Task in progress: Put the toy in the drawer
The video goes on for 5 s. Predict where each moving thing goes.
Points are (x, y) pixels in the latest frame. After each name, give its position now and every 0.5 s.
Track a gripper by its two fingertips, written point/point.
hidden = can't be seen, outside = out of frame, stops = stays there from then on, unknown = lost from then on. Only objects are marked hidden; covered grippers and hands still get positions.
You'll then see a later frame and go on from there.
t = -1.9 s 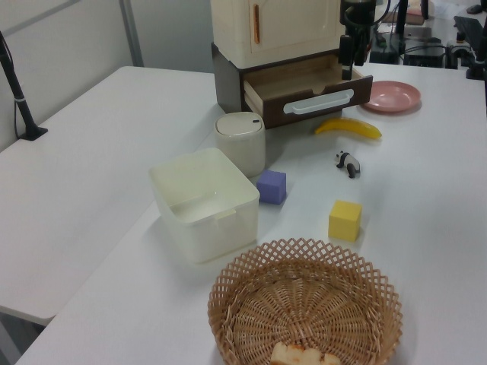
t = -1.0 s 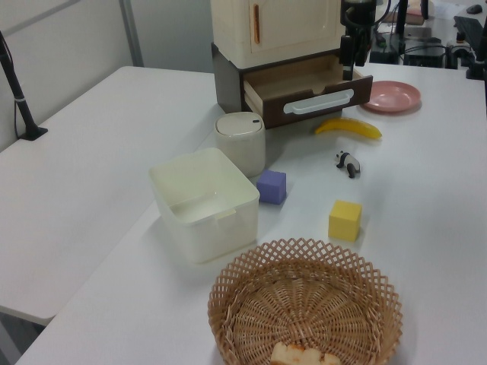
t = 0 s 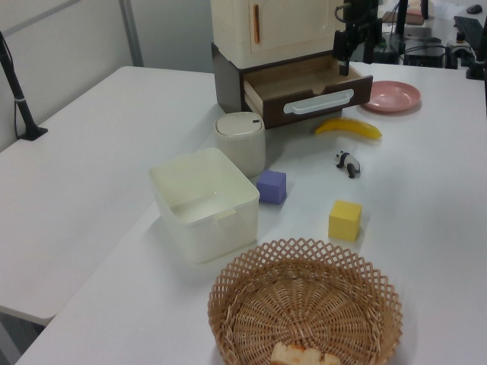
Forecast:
panda toy: (348, 163) (348, 163) (348, 163) (348, 163) (348, 163) (348, 163) (348, 163) (346, 142) (360, 85) (357, 76) (345, 69)
gripper: (367, 64)/(345, 75) (371, 80)/(347, 92) (365, 123)/(343, 135) (367, 132)/(347, 145) (367, 143)/(349, 156) (359, 158)/(340, 173) (351, 165)/(342, 172) (348, 145)/(339, 152) (360, 88)/(352, 93) (357, 79)/(349, 84) (350, 70)/(341, 76)

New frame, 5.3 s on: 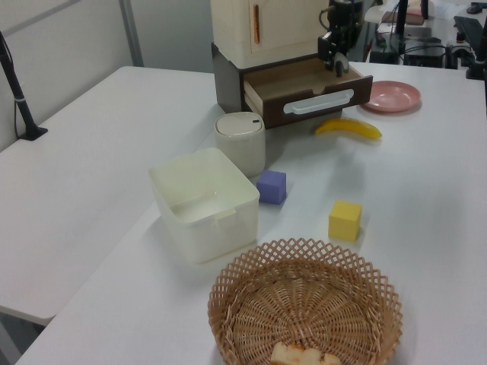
panda toy: (338, 64) (326, 59) (317, 68) (311, 87) (308, 93) stops
gripper: (339, 66)/(330, 71) (329, 62)/(319, 65) (320, 71)/(310, 75) (313, 95)/(303, 98) (316, 94)/(299, 101) (318, 80)/(294, 88) (325, 54)/(299, 60) (335, 64)/(313, 75) (356, 80)/(341, 96) (355, 94)/(342, 110) (361, 95)/(349, 112)

